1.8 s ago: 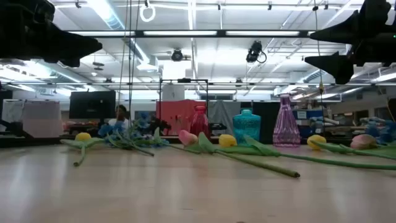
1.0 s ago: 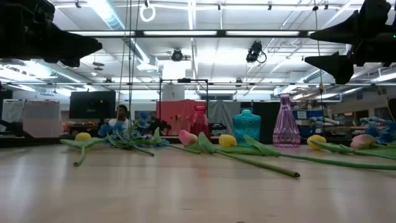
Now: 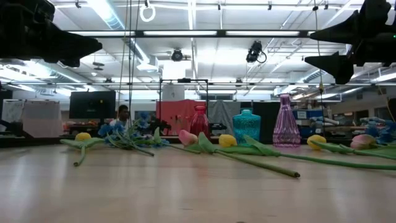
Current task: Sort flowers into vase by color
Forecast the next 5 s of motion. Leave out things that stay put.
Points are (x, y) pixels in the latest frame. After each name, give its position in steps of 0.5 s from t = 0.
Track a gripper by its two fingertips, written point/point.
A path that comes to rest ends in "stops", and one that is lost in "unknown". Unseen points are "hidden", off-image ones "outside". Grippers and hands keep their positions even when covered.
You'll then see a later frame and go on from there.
robot's left gripper: (101, 46)/(98, 44) (101, 46)/(98, 44) (101, 46)/(98, 44) (101, 46)/(98, 44) (101, 46)/(98, 44) (101, 42)/(98, 40) (101, 36)/(98, 32) (99, 24)/(96, 18) (100, 22)/(96, 16) (102, 29)/(99, 25) (102, 35)/(100, 30)
robot's right gripper: (309, 37)/(305, 60) (309, 37)/(305, 60) (309, 37)/(305, 60) (309, 37)/(305, 60) (309, 37)/(305, 60) (309, 37)/(305, 60) (309, 37)/(305, 60) (314, 17)/(307, 43) (319, 9)/(315, 37) (305, 18)/(299, 46) (240, 16)/(245, 35)

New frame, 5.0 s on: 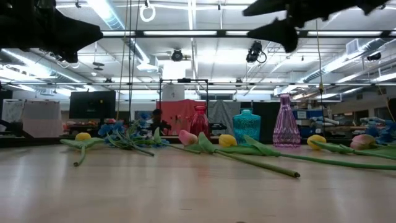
yellow tulip: (280, 154) (280, 154) (280, 154) (280, 154) (280, 154) (271, 154) (244, 111) (207, 68) (188, 46) (196, 34) (221, 29)
pink tulip: (223, 154) (223, 154) (223, 154) (223, 154) (223, 154) (215, 154) (209, 154) stops
robot's left gripper: (102, 35)/(100, 30) (103, 43)/(102, 40) (103, 45)/(102, 42) (103, 45)/(102, 42) (103, 45)/(102, 42) (103, 45)/(103, 42) (103, 39)/(102, 36) (102, 42)/(99, 38) (102, 43)/(100, 39) (102, 44)/(100, 40) (102, 48)/(100, 45)
robot's right gripper: (240, 16)/(245, 35) (213, 39)/(222, 52) (275, 108)/(284, 111) (285, 148)/(293, 147) (274, 159)/(281, 156) (279, 167)/(279, 166) (258, 118)/(258, 118) (203, 69)/(203, 69) (187, 47)/(187, 47) (193, 43)/(193, 43) (232, 33)/(232, 33)

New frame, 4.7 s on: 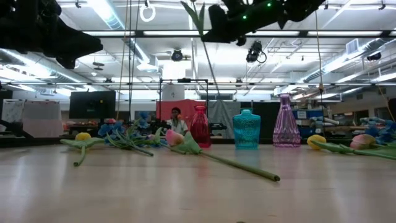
yellow tulip: (201, 31) (235, 28) (268, 25) (268, 29) (271, 44) (273, 64) (273, 73) stops
robot's right gripper: (203, 39)/(203, 39) (249, 30)/(249, 30) (268, 30)/(268, 30) (269, 37)/(269, 37) (272, 51)/(272, 51) (273, 67)/(277, 67) (281, 80)/(290, 83) (307, 114)/(317, 115) (348, 138)/(354, 137) (358, 155)/(364, 154) (363, 160)/(363, 160)

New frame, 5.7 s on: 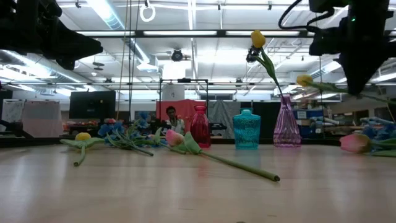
yellow tulip: (343, 91) (299, 59) (286, 28) (280, 38) (279, 59) (278, 69) (277, 70) stops
blue flower bunch: (386, 137) (386, 137) (386, 137) (386, 137) (386, 137) (386, 137) (386, 137) (386, 137) (386, 137) (384, 138) (375, 139)
robot's right gripper: (352, 95)/(352, 95) (301, 64)/(301, 64) (283, 31)/(283, 31) (279, 44)/(279, 44) (279, 66)/(280, 66) (272, 77)/(279, 79) (282, 64)/(290, 69) (383, 113)/(391, 116) outside outside outside

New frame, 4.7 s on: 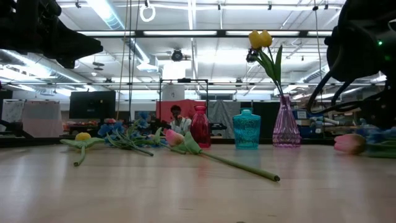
pink tulip: (377, 149) (369, 145) (286, 79) (212, 35) (206, 33) (199, 48) (191, 62) (187, 71) stops
blue flower bunch: (383, 139) (370, 139) (365, 141) stops
robot's left gripper: (102, 48)/(100, 44) (102, 48)/(100, 45) (102, 47)/(100, 44) (102, 47)/(100, 44) (102, 47)/(100, 44) (102, 48)/(100, 45) (102, 47)/(100, 44) (102, 49)/(100, 45) (100, 26)/(97, 21) (97, 22)/(93, 17) (94, 18)/(89, 13)
robot's right gripper: outside outside (302, 97)/(302, 97) (205, 45)/(206, 45) (207, 44)/(207, 44) (200, 67)/(200, 67) (203, 74)/(209, 76) (203, 65)/(211, 70) (185, 106)/(196, 110) (196, 134)/(208, 134) (193, 150)/(205, 149)

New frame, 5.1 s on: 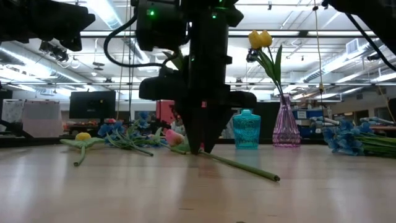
pink tulip: (207, 154) (212, 154) (226, 99) (205, 72) (189, 59) (188, 49) (191, 46) (192, 47) (193, 49) (192, 57) (189, 65)
robot's left gripper: (94, 18)/(89, 13) (95, 19)/(89, 14) (95, 24)/(89, 19) (95, 24)/(89, 19) (95, 28)/(89, 23) (95, 35)/(89, 31) (94, 35)/(88, 30) (95, 33)/(89, 28) (95, 32)/(89, 27) (95, 34)/(89, 29) (96, 36)/(90, 32)
robot's right gripper: (194, 153)/(206, 152) (206, 154)/(207, 154) (242, 79)/(242, 79) (204, 64)/(204, 64) (189, 59)/(189, 59) (191, 47)/(191, 47) (197, 47)/(197, 47) (199, 42)/(199, 42) (197, 47)/(197, 47) (193, 67)/(196, 68) (197, 74)/(205, 77)

